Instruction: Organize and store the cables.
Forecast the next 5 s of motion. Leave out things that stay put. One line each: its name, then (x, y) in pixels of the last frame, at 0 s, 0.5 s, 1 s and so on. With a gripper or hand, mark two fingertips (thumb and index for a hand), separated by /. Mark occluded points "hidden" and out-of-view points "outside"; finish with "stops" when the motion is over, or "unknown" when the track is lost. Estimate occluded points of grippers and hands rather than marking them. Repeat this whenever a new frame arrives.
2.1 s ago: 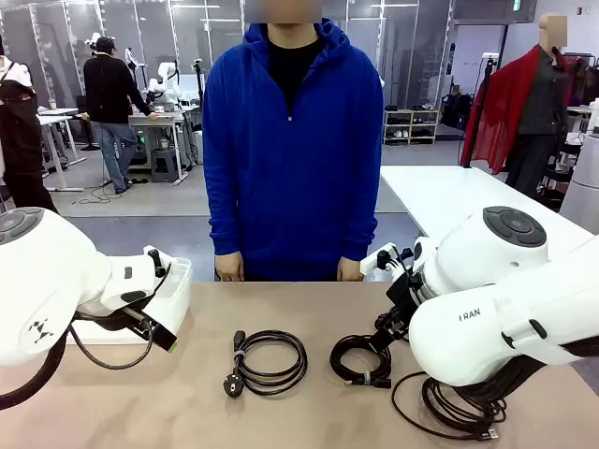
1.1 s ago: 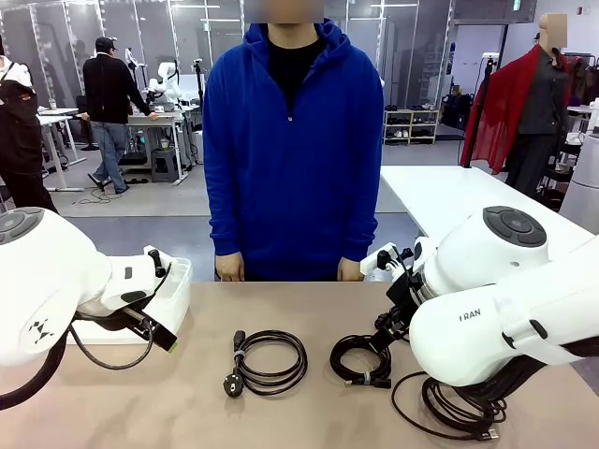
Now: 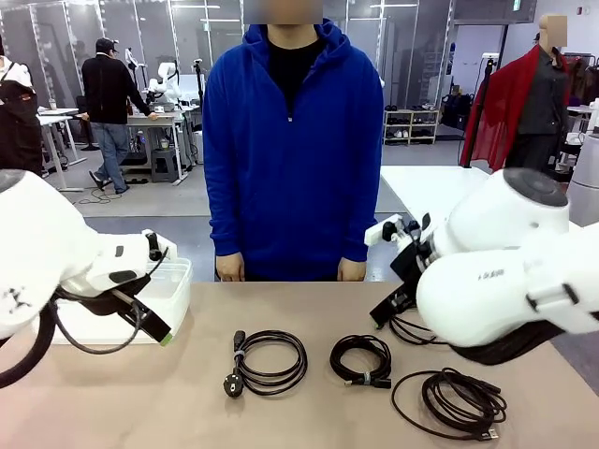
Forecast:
thin black power cord: (419, 317) (419, 317) (419, 317) (419, 317) (419, 317) (419, 317) (418, 316) (412, 309) (396, 280) (378, 222) (387, 200)
hand on the left: (242, 280)/(236, 283) (242, 280)/(236, 283) (242, 280)/(236, 283) (244, 280)/(237, 283) (245, 279)/(239, 283) (248, 278)/(241, 282) (257, 274)/(252, 279) (268, 269)/(264, 274) (281, 269)/(276, 275) (313, 248)/(312, 258) (353, 187)/(360, 209)
hand on the right: (339, 279)/(345, 283) (339, 279)/(345, 283) (339, 279)/(345, 283) (339, 279)/(346, 283) (341, 278)/(347, 283) (349, 274)/(356, 280) (379, 270)/(389, 277) (382, 300)/(394, 305) (374, 268)/(384, 272) (391, 193)/(384, 201) (400, 170)/(392, 181)
robot's left gripper: (166, 341)/(136, 318) (116, 303)/(94, 276) (27, 276)/(12, 251) outside outside stops
robot's right gripper: (409, 301)/(377, 322) (441, 233)/(411, 254) (498, 210)/(477, 231) outside/(582, 238) outside stops

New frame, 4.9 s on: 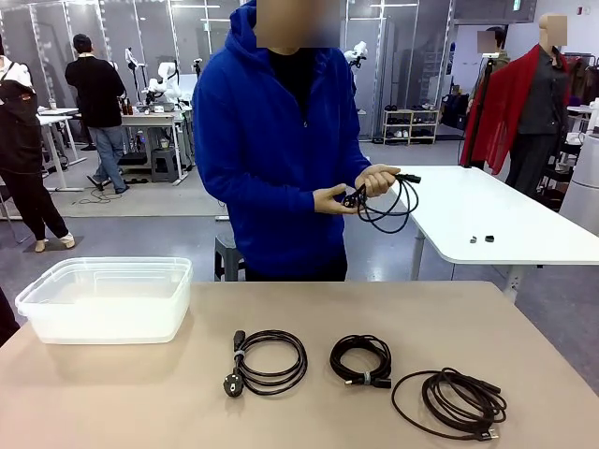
thin black power cord: (384, 202) (400, 191) (437, 192) (444, 185) (444, 175) (437, 176) (443, 181) (432, 192) (376, 201) (317, 203) (322, 201)
dark velcro cable tie: (490, 239) (490, 239) (490, 239) (490, 239) (490, 239) (490, 234) hidden hidden (366, 181) (306, 179) (310, 180)
hand on the left: (345, 187)/(356, 210) (382, 187)/(376, 201) (422, 189)/(418, 202) (444, 198)/(439, 208) (461, 209)/(455, 216) (491, 227)/(486, 231) (469, 193)/(465, 200) (429, 173)/(427, 184) (364, 178)/(362, 187) (304, 173)/(303, 179) (311, 175)/(310, 184)
hand on the right: (399, 170)/(390, 181) (403, 166)/(397, 181) (448, 175)/(441, 187) (455, 168)/(448, 178) (452, 156)/(446, 166) (440, 155)/(436, 166) (457, 156)/(452, 165) (432, 166)/(429, 174) (372, 171)/(375, 182) (312, 177)/(319, 185) (317, 175)/(323, 183)
robot's left gripper: outside outside (1, 245)/outside (79, 243)/(64, 223) (148, 259)/(129, 240) (175, 277)/(155, 257) (210, 289)/(190, 267) (234, 302)/(216, 277) (236, 305)/(218, 280) (235, 315)/(216, 290) (238, 329)/(217, 307)

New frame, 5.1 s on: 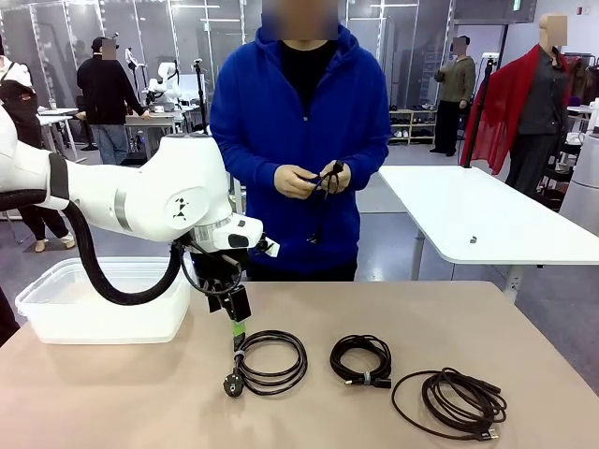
thin black power cord: (326, 200) (363, 213) (362, 214) (354, 214) (334, 211) (316, 210) (308, 208) (304, 210) (304, 208) (305, 204) (306, 201)
dark velcro cable tie: (314, 181) (344, 204) (355, 206) (349, 198) (331, 187) (305, 187) (300, 186) (295, 192) (297, 190) (301, 185) (304, 182)
hand on the left: (316, 176)/(314, 186) (336, 195)/(340, 208) (353, 195)/(354, 206) (350, 190)/(348, 200) (335, 182)/(331, 195) (313, 182)/(311, 199) (303, 182)/(299, 195) (301, 188)/(292, 201) (301, 186)/(293, 197) (301, 182)/(296, 190) (302, 179)/(298, 185)
hand on the right: (321, 174)/(327, 182) (361, 190)/(358, 198) (359, 193)/(362, 203) (349, 194)/(352, 205) (329, 191)/(329, 204) (307, 186)/(308, 200) (303, 179)/(306, 193) (302, 186)/(302, 202) (302, 185)/(303, 198) (303, 181)/(305, 190) (305, 178)/(307, 185)
robot's left gripper: (239, 331)/(218, 309) (247, 337)/(224, 319) (251, 343)/(227, 325) (252, 350)/(228, 333) (252, 354)/(228, 336) (252, 354)/(228, 336) (252, 349)/(222, 334) (258, 346)/(221, 337) (260, 349)/(220, 347) (256, 356)/(215, 354) (253, 360)/(217, 357)

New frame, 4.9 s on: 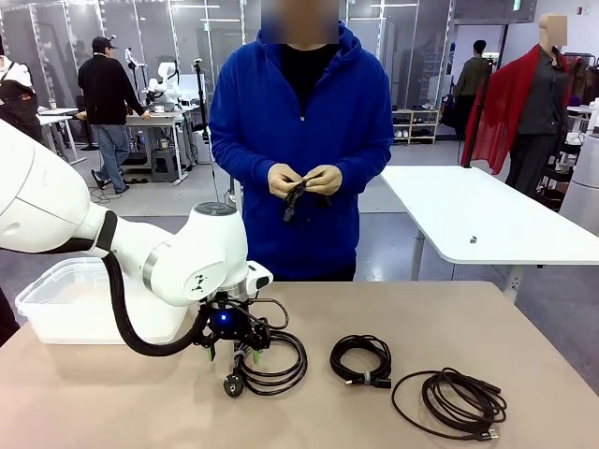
thick black power cord with grey strap: (266, 363) (266, 363) (264, 363) (262, 362) (261, 360) (259, 360) (257, 360) (224, 337) (188, 312) (147, 283) (116, 264)
hand on the left: (301, 179)/(298, 185) (303, 181)/(300, 187) (306, 183)/(303, 188) (307, 182)/(304, 188) (306, 180)/(304, 186) (305, 177)/(304, 183) (305, 174)/(303, 181) (300, 169)/(298, 176) (299, 167)/(297, 175) (312, 177)/(310, 184) (311, 188)/(311, 195)
hand on the right: (304, 178)/(307, 184) (306, 181)/(306, 189) (309, 184)/(307, 193) (309, 185)/(306, 195) (308, 183)/(305, 192) (309, 180)/(306, 188) (310, 177)/(307, 184) (308, 171)/(306, 178) (307, 166)/(307, 173) (314, 169)/(314, 176) (314, 186)/(314, 195)
robot's left gripper: (255, 360)/(215, 357) (244, 361)/(224, 360) (235, 359)/(235, 359) (239, 356)/(231, 356) (240, 353)/(232, 352) (239, 354)/(231, 353) (237, 348)/(229, 346) (216, 324)/(208, 321) (176, 288)/(168, 285) (134, 261)/(127, 258) (103, 245)/(96, 243)

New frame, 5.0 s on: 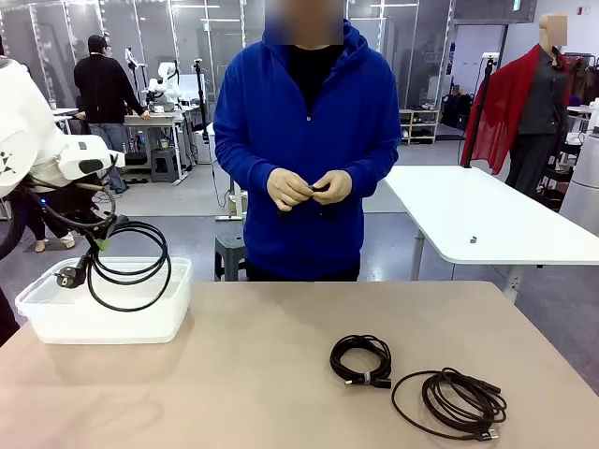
thick black power cord with grey strap: (116, 264) (108, 261) (109, 264) (104, 268) (98, 265) (95, 274) (93, 285) (93, 292) (95, 297) stops
thin black power cord: (309, 202) (332, 213) (366, 253) (425, 308) (430, 320) stops
dark velcro cable tie: (313, 188) (332, 208) (364, 260) (441, 329) (445, 341) (446, 343) (446, 343) (446, 343) (446, 343) (446, 343) hidden
hand on the left: (311, 188)/(311, 195) (321, 197)/(323, 208) (336, 237)/(335, 250) (308, 258)/(309, 266) (255, 274)/(250, 280) (247, 277)/(240, 284) (250, 278)/(244, 285) (258, 276)/(252, 284) (269, 274)/(263, 281) (274, 269)/(269, 276) (255, 253)/(251, 260)
hand on the right: (314, 186)/(314, 195) (341, 213)/(332, 230) (378, 250)/(383, 258) (431, 291)/(440, 291) (427, 263)/(441, 271) (408, 256)/(419, 265) (385, 253)/(391, 263) (373, 256)/(376, 265) (370, 263)/(370, 271) (373, 279)/(375, 290) (405, 339)/(425, 362)
robot's left gripper: (103, 245)/(96, 243) (94, 243)/(87, 241) (97, 244)/(89, 243) (92, 249)/(85, 247) (86, 247)/(79, 246) (82, 257)/(75, 256) (79, 269)/(73, 268) (80, 280)/(73, 279) (83, 293)/(77, 292) stops

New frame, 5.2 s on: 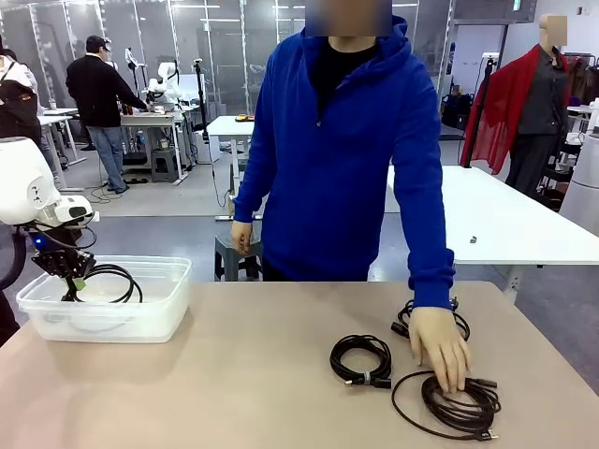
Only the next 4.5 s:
thick black power cord with grey strap: (95, 297) (91, 303) (91, 311) stops
loosely coiled black USB cable: (450, 405) (453, 395) (457, 366) (425, 265) (325, 195) (333, 191) (340, 186) (338, 184) (321, 186) (297, 189)
translucent plastic bin: (105, 298) (99, 302) (95, 305) stops
hand on the left: (247, 246)/(243, 254) (248, 244)/(244, 251) (240, 253)/(236, 260) (241, 256)/(241, 264) (271, 234)/(284, 245) (296, 212)/(307, 223) (321, 189)/(330, 201) (325, 179)/(336, 185) (297, 187)/(316, 181) (270, 191)/(291, 183)
hand on the right: (418, 363)/(445, 390) (416, 364)/(430, 376) (417, 337)/(437, 348) (408, 256)/(422, 255) (323, 188)/(331, 197) (333, 183)/(339, 193) (343, 178)/(347, 190) (346, 174)/(344, 185) (338, 170)/(325, 179) (314, 172)/(299, 178)
robot's left gripper: (79, 287)/(72, 287) (73, 293)/(64, 292) (76, 292)/(57, 290) (80, 286)/(51, 283) (81, 283)/(47, 280) (76, 276)/(41, 272) (74, 271)/(42, 262) (78, 271)/(48, 256) (79, 278)/(53, 259) (81, 288)/(57, 265)

